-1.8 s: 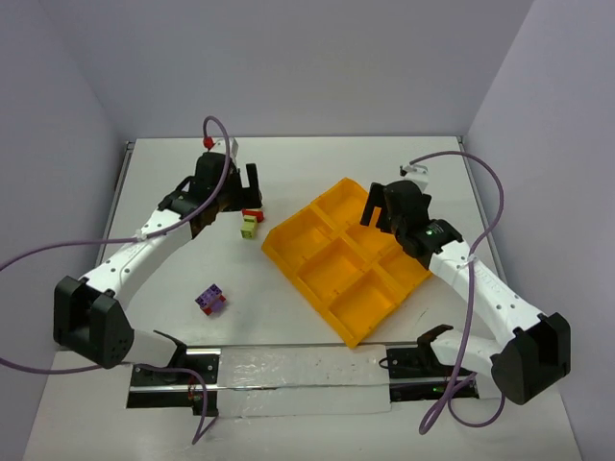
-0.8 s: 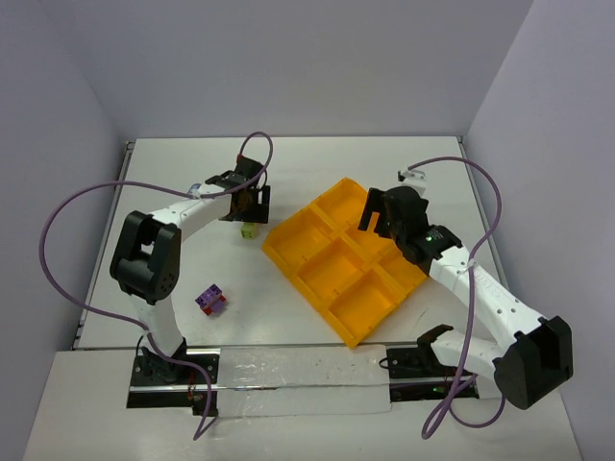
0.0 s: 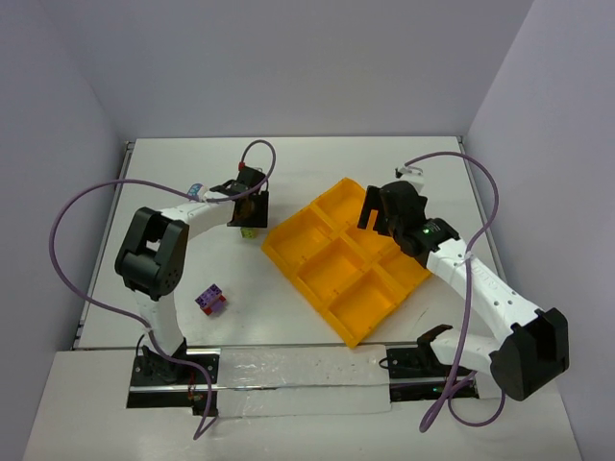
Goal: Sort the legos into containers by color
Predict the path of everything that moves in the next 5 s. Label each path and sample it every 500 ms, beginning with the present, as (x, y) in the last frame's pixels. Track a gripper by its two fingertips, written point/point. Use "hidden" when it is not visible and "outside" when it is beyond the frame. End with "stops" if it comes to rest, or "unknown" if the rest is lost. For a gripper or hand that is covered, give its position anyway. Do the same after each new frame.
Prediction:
red lego brick: hidden hidden (271, 183) (294, 202) (294, 204) (294, 207) (293, 209) (284, 203) (250, 198) hidden hidden
lime green square lego brick: hidden hidden (270, 169) (302, 186) (301, 188) (301, 189) (301, 189) (308, 177) (341, 165) (362, 173) (362, 180)
small lime green lego brick: hidden hidden (270, 175) (299, 193) (298, 195) (298, 197) (298, 198) (306, 185) (337, 171) (357, 177) (357, 184)
lime green square lego brick: (248, 231) (248, 231) (262, 206) (282, 224) (281, 226) (280, 228) (279, 229) (271, 225) (243, 221) (227, 228) (229, 233)
lime green square lego brick: hidden hidden (265, 198) (285, 216) (285, 218) (285, 220) (284, 222) (275, 217) (245, 212) hidden (227, 228)
lime green sloped lego brick: hidden hidden (267, 191) (288, 208) (288, 211) (288, 213) (287, 215) (278, 210) (246, 205) hidden hidden
robot's left gripper: (241, 224)/(261, 225) (245, 227)/(255, 227) (262, 198)/(271, 199) (288, 215)/(291, 217) (290, 219)/(291, 222) (289, 219)/(290, 222) (288, 220)/(289, 224) (284, 218)/(285, 222) (248, 204)/(254, 203) (219, 225)/(228, 221) (212, 233)/(238, 224)
robot's right gripper: (365, 216)/(397, 222) (359, 209)/(391, 215) (332, 192)/(362, 188) (319, 191)/(342, 176) (316, 189)/(324, 178) (307, 199)/(309, 189) (298, 201)/(299, 197) (301, 191)/(302, 188) (324, 175)/(330, 176) (355, 182)/(365, 183) (357, 189)/(367, 189)

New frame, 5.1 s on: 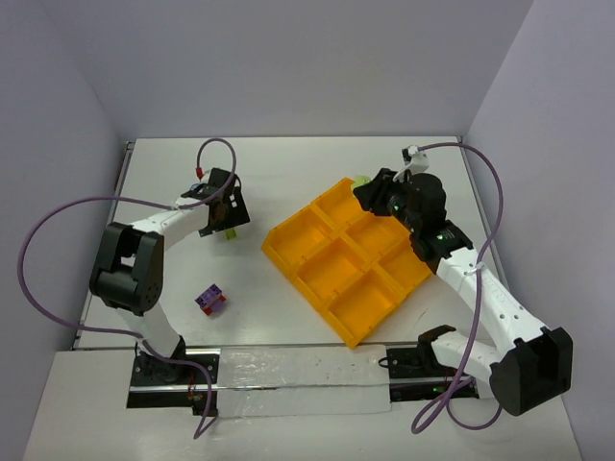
lime green square lego brick: (362, 181) (330, 192) (313, 209) (300, 217) (295, 223) (293, 222) (293, 222) (278, 202) (273, 190) stops
small lime green lego brick: (357, 185) (326, 200) (310, 217) (299, 226) (292, 232) (290, 232) (290, 232) (276, 211) (273, 199) stops
robot's left gripper: (213, 230)/(241, 222) (252, 183)/(273, 185) (279, 207)/(285, 216) (289, 211)/(293, 221) (293, 213)/(295, 218) (292, 216)/(294, 223) (292, 219)/(294, 223) (271, 197)/(273, 198) (268, 188)/(268, 186) stops
robot's right gripper: (356, 189)/(366, 190) (324, 201)/(331, 199) (307, 224)/(308, 220) (299, 227)/(299, 222) (293, 232)/(294, 228) (291, 232)/(292, 228) (291, 232)/(292, 228) (293, 235)/(299, 224) (287, 213)/(291, 208) (279, 199)/(282, 197) (272, 196)/(273, 194)

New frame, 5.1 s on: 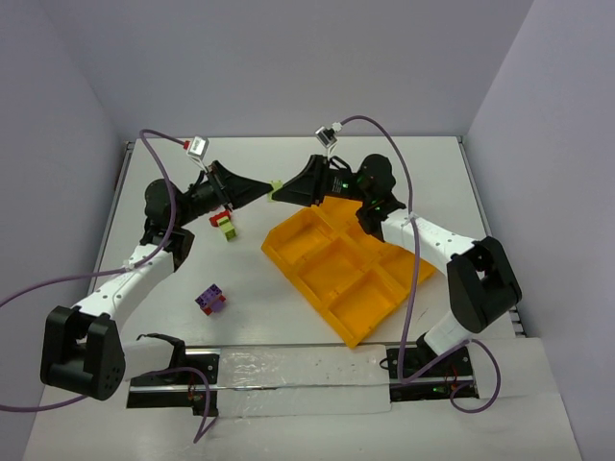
lime green square lego brick: (275, 186) (275, 186) (276, 188) (284, 191) (299, 217) (312, 235) stops
small lime green lego brick: (274, 196) (274, 196) (277, 210) hidden hidden hidden hidden (300, 240) (292, 239) stops
robot's left gripper: (270, 186)/(271, 185) (270, 185)/(271, 184) (271, 188)/(273, 186) (263, 178)/(267, 176) (293, 216)/(300, 213) (295, 220)/(316, 213) (230, 194)/(255, 180) (213, 229)/(238, 213) (216, 239)/(238, 224) (220, 243)/(239, 233) (225, 234)/(234, 229)
robot's right gripper: (272, 195)/(272, 193) (268, 197)/(268, 196) (273, 212)/(275, 211) (306, 235)/(313, 233) (364, 209)/(373, 210) (359, 213)/(368, 215) (311, 216)/(321, 215) (298, 221)/(313, 218) (300, 217)/(316, 214) stops

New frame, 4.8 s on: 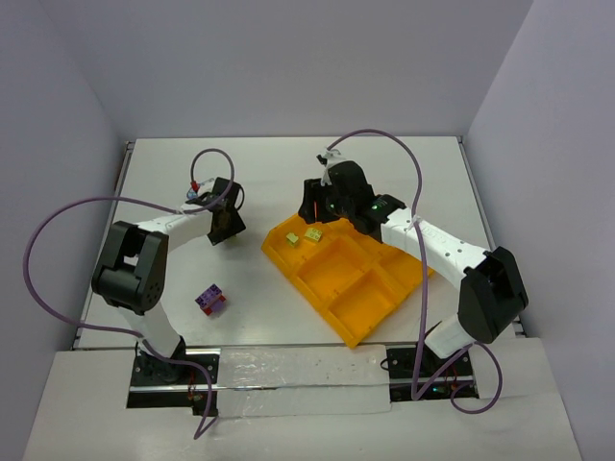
red lego brick: hidden hidden hidden (271, 174) (277, 174) (278, 176) (276, 178) (276, 180) (288, 165) (326, 168) (360, 179)
lime green square lego brick: (230, 233) (232, 234) (251, 212) (269, 202) (274, 202) (274, 204) (272, 206) (272, 206) (274, 219) (280, 221) (287, 222)
lime green square lego brick: hidden hidden hidden (270, 193) (275, 193) (276, 194) (275, 196) (275, 197) (285, 183) (321, 186) (353, 196)
lime green sloped lego brick: hidden hidden hidden (267, 183) (273, 183) (274, 185) (273, 187) (273, 188) (285, 174) (321, 176) (353, 186)
robot's left gripper: (222, 239)/(237, 231) (226, 235)/(236, 231) (241, 191)/(250, 187) (269, 201)/(274, 199) (276, 200)/(280, 200) (270, 201)/(275, 200) (269, 202)/(275, 201) (269, 203)/(275, 203) (270, 219)/(276, 218) (268, 218)/(274, 217) (288, 216)/(297, 214)
robot's right gripper: (300, 212)/(317, 209) (299, 213)/(316, 210) (303, 204)/(320, 200) (301, 198)/(314, 194) (295, 194)/(307, 192) (287, 167)/(304, 169) (270, 175)/(291, 178) (274, 176)/(285, 177) (290, 158)/(301, 161) (327, 169)/(338, 172) (363, 178)/(374, 183)

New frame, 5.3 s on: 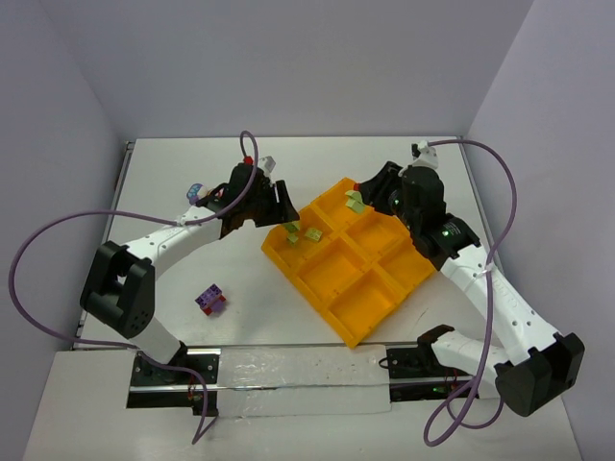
red lego brick: (360, 188) (353, 194) (334, 197) (329, 195) (326, 194) (325, 194) (327, 190) (331, 184) (332, 185) (329, 188) (325, 192)
lime green square lego brick: (291, 226) (307, 240) stops
lime green square lego brick: (355, 205) (348, 210) (331, 213) (326, 212) (323, 210) (322, 212) (321, 220) hidden (291, 255) stops
lime green sloped lego brick: (355, 196) (348, 201) (330, 204) (325, 203) (322, 202) (322, 202) (323, 199) (327, 193) (327, 194) (325, 197) (322, 200)
robot's left gripper: (282, 219)/(298, 217) (279, 216)/(299, 214) (299, 218)/(313, 224) (307, 217)/(321, 220) (314, 219)/(328, 220) (321, 213)/(327, 213) (318, 223)/(324, 223) (294, 227)/(302, 227) (285, 227)/(308, 224) (297, 205)/(315, 208) (307, 202)/(322, 204)
robot's right gripper: (362, 185)/(373, 189) (353, 191)/(364, 194) (333, 193)/(344, 196) (325, 191)/(335, 194) (324, 191)/(335, 194) (323, 191)/(334, 194) (326, 186)/(337, 189) (332, 180)/(343, 183) (333, 181)/(344, 184) (328, 185)/(339, 188) (323, 189)/(334, 191)

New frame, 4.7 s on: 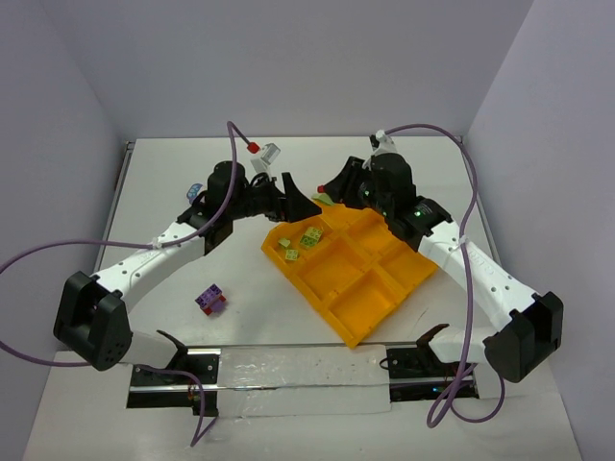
red lego brick: (327, 190) (323, 193) (329, 192) (339, 188) (353, 209) (342, 239) (336, 265) (334, 282) stops
lime green sloped lego brick: (323, 199) (321, 202) (313, 210) (303, 219) (296, 219) (295, 234) stops
robot's left gripper: (304, 207)/(321, 209) (310, 201)/(322, 201) (314, 200)/(320, 200) (302, 219)/(308, 220) (289, 214)/(297, 213) (280, 218)/(303, 215) (214, 209)/(242, 198) (195, 217)/(220, 202) (205, 205)/(227, 188) (202, 201)/(221, 182) (204, 207)/(222, 187)
robot's right gripper: (326, 187)/(337, 189) (320, 190)/(331, 192) (319, 191)/(330, 193) (335, 186)/(345, 189) (353, 206)/(364, 209) (340, 230)/(351, 231) (327, 257)/(346, 255) (323, 238)/(344, 235) (321, 234)/(342, 231) stops

